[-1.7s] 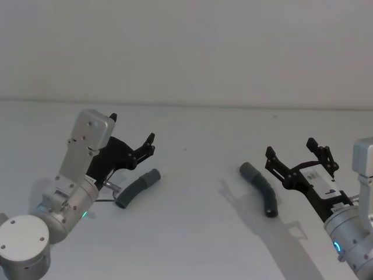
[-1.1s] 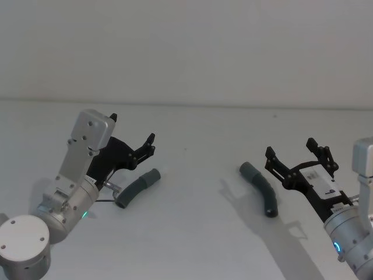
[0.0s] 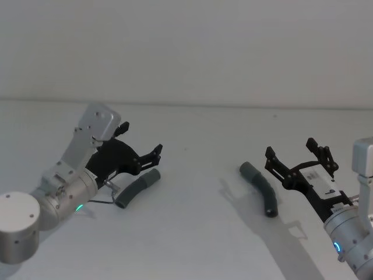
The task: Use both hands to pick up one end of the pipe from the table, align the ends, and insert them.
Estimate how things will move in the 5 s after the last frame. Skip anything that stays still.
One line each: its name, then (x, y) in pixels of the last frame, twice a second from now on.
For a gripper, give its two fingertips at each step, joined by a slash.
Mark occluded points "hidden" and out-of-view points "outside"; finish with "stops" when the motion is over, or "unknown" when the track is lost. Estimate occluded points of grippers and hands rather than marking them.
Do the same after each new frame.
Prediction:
robot's left gripper: (128, 123)/(160, 146) (130, 137)/(156, 162) (128, 144)/(153, 169) (130, 151)/(154, 175) (129, 156)/(153, 179) (129, 159)/(153, 182) (130, 161)/(153, 183) (131, 162)/(154, 185) (131, 163)/(154, 185) (136, 168)/(149, 180) (138, 170)/(146, 178)

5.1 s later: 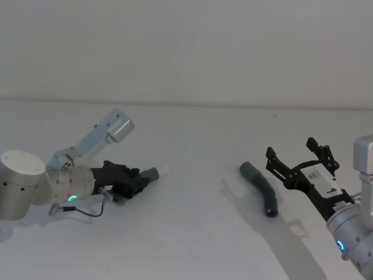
robot's right gripper: (271, 153)/(310, 143) (270, 160)/(305, 147) (261, 175)/(290, 159) (256, 185)/(283, 167) (252, 188)/(278, 170) (246, 189)/(272, 172) (243, 191)/(269, 176) (244, 193)/(270, 178) (245, 194)/(271, 179) (246, 194)/(272, 180) (249, 192)/(267, 182)

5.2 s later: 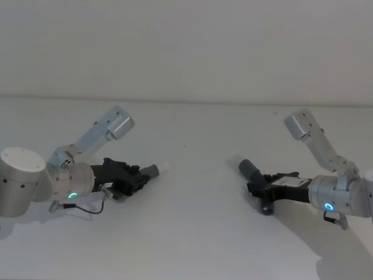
gray hose with white connector: (139, 182) (139, 182) (139, 178) (139, 167) (146, 162) (150, 169) (154, 175) (160, 178) (163, 181) stops
gray hose with socket end: (259, 185) (259, 188) (258, 182) (256, 171) (254, 173) (247, 183) (241, 188) (237, 191) (237, 191) (237, 190) (238, 188)
robot's left gripper: (138, 170)/(146, 178) (138, 170)/(146, 178) (138, 170)/(146, 178) (140, 155)/(148, 163) (147, 151)/(153, 161) (151, 157)/(156, 168) (157, 163)/(160, 174) (163, 167)/(166, 179) (167, 169)/(169, 182) (168, 170)/(171, 182) (168, 167)/(171, 179)
robot's right gripper: (252, 190)/(265, 183) (256, 189)/(263, 185) (255, 186)/(262, 182) (253, 171)/(259, 165) (249, 173)/(254, 165) (241, 184)/(245, 175) (234, 189)/(238, 180) (231, 191)/(234, 182) stops

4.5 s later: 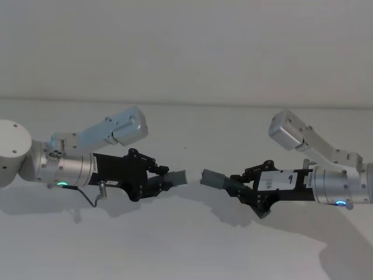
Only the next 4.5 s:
gray hose with white connector: (165, 181) (164, 179) (163, 177) (164, 178) (164, 179) (165, 181) (166, 183) (167, 184) (170, 185) (171, 186)
robot's left gripper: (168, 170)/(171, 182) (168, 167)/(171, 179) (167, 167)/(169, 179) (168, 170)/(170, 183) (168, 170)/(170, 183) (168, 170)/(170, 183) (169, 171)/(171, 184) (171, 172)/(173, 185) (174, 175)/(176, 187) (175, 175)/(176, 188)

